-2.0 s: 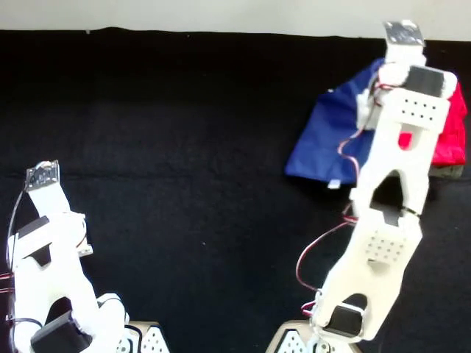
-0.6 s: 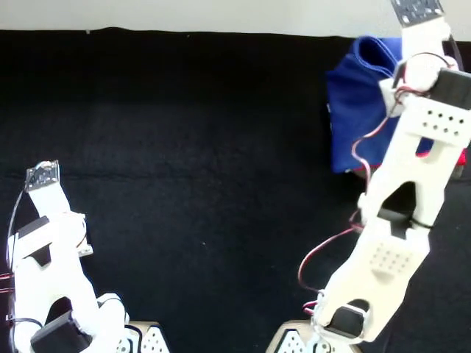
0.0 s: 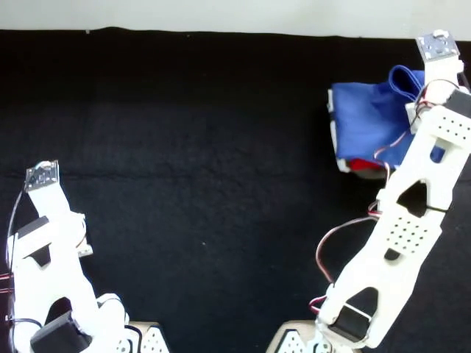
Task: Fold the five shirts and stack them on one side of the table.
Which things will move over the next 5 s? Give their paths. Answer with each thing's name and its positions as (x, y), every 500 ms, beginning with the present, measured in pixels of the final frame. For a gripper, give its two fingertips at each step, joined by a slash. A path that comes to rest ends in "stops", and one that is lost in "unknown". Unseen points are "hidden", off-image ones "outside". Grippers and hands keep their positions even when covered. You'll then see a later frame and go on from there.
folded blue shirt: (394, 121) (396, 118) (398, 123) (401, 121) (403, 119) (403, 118) (404, 118) (404, 118) (407, 122) stops
right gripper: (422, 114)/(428, 113) (433, 105)/(444, 107) (409, 69)/(444, 74) (414, 89)/(442, 94) (419, 108)/(441, 113) (432, 111)/(452, 118) (444, 104)/(462, 113) (456, 95)/(470, 105) (449, 132)/(465, 143) (446, 133)/(464, 142) (455, 115)/(468, 122)

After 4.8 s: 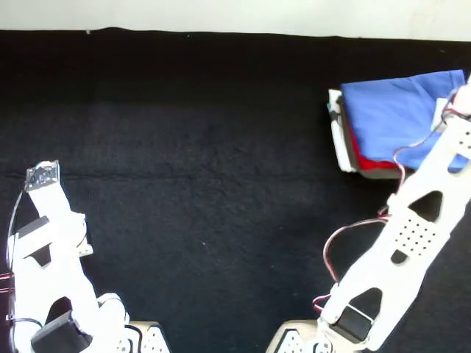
left gripper: (76, 237)/(70, 239) (60, 220)/(54, 222) (79, 242)/(72, 243) (100, 250)/(93, 249) (119, 250)/(113, 248) (126, 251)/(119, 250) stops
right gripper: (446, 121)/(466, 125) (467, 106)/(470, 118) (395, 169)/(426, 175) (348, 222)/(375, 223) (329, 251)/(342, 251) (329, 253)/(341, 255) stops

